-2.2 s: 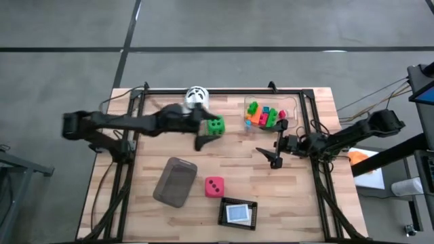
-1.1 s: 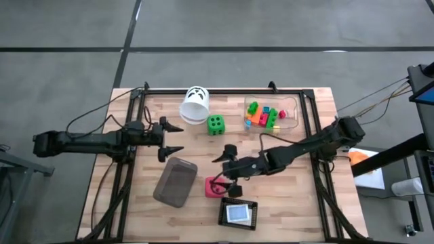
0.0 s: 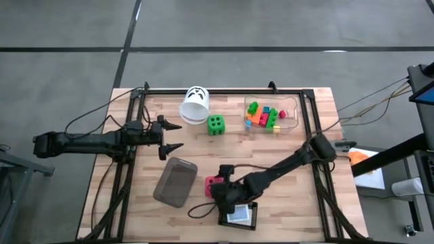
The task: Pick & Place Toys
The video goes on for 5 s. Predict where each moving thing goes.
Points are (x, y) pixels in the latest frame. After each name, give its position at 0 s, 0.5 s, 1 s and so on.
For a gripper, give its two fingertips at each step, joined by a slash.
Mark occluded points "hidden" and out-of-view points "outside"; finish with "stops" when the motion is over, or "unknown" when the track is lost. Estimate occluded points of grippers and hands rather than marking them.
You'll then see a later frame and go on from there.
pink foam die: (214, 186) (215, 185) (216, 182) (219, 177) (201, 179) (184, 180) (183, 175) (182, 177) (176, 184) stops
robot's left gripper: (182, 128)/(184, 144) (182, 128)/(184, 144) (182, 128)/(184, 144) (182, 128)/(184, 144) (182, 128)/(184, 144) (182, 127)/(184, 144) (182, 127)/(183, 144) (182, 127)/(183, 144) (182, 129)/(183, 146) (191, 132)/(192, 149) (210, 122)/(214, 139)
robot's right gripper: (215, 195)/(216, 178) (217, 192)/(217, 176) (218, 185)/(218, 182) (220, 180)/(220, 177) (205, 200)/(205, 197) (192, 181)/(192, 179) (191, 175)/(190, 173) (191, 177)/(190, 165) (192, 183)/(189, 169) (212, 172)/(211, 159) (227, 167)/(227, 154)

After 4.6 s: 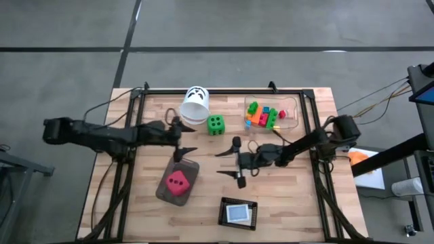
green foam die: (216, 125) (216, 125) (216, 124) (216, 125) (216, 133) (209, 133) (198, 134) (197, 134) (197, 137) (194, 151) (190, 163)
robot's left gripper: (195, 131)/(197, 149) (212, 122)/(216, 138) (215, 120)/(218, 135) (214, 126)/(215, 130) (215, 131)/(216, 135) (204, 132)/(204, 136) (190, 132)/(190, 136) (190, 132)/(190, 136) (190, 133)/(190, 137) (189, 149)/(188, 152) (184, 161)/(182, 165)
robot's right gripper: (216, 171)/(215, 157) (227, 167)/(227, 153) (227, 167)/(227, 154) (227, 167)/(227, 154) (235, 174)/(235, 159) stops

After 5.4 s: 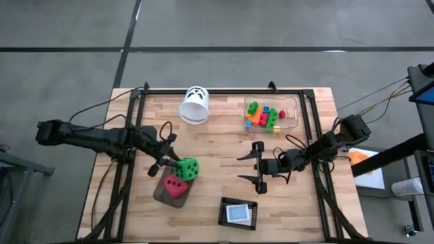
green foam die: (186, 169) (185, 170) (186, 172) (199, 193) (203, 204) (202, 210) (201, 211) (201, 211) (201, 211) (201, 211) (202, 207)
robot's left gripper: (181, 164)/(180, 167) (182, 162)/(176, 173) (182, 162)/(175, 174) (178, 160)/(171, 172) (178, 157)/(172, 169) (181, 174)/(173, 186) (191, 182)/(183, 198) (197, 198)/(186, 211) (198, 208)/(189, 218) (199, 209)/(191, 218) (203, 207)/(196, 214)
robot's right gripper: (238, 175)/(237, 160) (238, 175)/(237, 160) (238, 175)/(237, 160) (238, 175)/(237, 160) (238, 175)/(237, 160) (238, 174)/(237, 159) (237, 173)/(236, 158) (235, 170)/(236, 156) (233, 166)/(235, 153) (228, 166)/(230, 153) (227, 166)/(229, 154)

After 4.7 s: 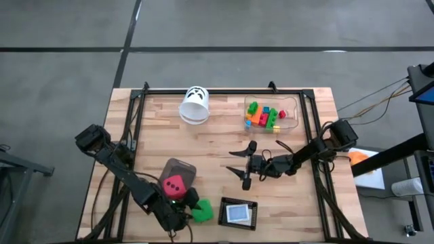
green foam die: (201, 211) (202, 206) (202, 200) (195, 187) (181, 172) (173, 174) stops
robot's left gripper: (201, 208)/(193, 217) (202, 207)/(197, 213) (199, 203)/(198, 204) (193, 191)/(193, 191) (172, 171)/(172, 171) (166, 177)/(166, 178) (166, 181)/(166, 181) (165, 182)/(164, 186) (166, 180)/(162, 188) (167, 176)/(163, 187) (167, 175)/(163, 185)

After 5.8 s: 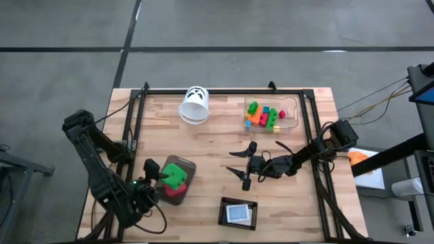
robot's left gripper: (169, 175)/(166, 187) (170, 178)/(168, 192) (159, 178)/(152, 192) (150, 160)/(143, 173) (152, 133)/(151, 145) (155, 158)/(151, 171) (166, 164)/(161, 177) (175, 143)/(172, 156) (171, 145)/(169, 158) stops
robot's right gripper: (227, 167)/(229, 154) (227, 168)/(229, 156) (235, 177)/(236, 162) (274, 181)/(268, 166) (284, 179)/(278, 165) (284, 179)/(278, 165) (283, 180)/(277, 166) (283, 180)/(277, 166) (282, 180)/(276, 167) (279, 175)/(274, 161) (287, 173)/(282, 159)

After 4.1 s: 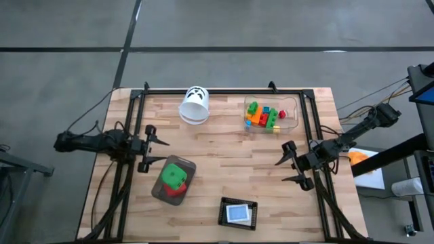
robot's right gripper: (282, 180)/(276, 167) (280, 175)/(275, 161) (285, 172)/(280, 159) (281, 167)/(278, 153) (279, 165)/(276, 152) (278, 161)/(275, 148) stops

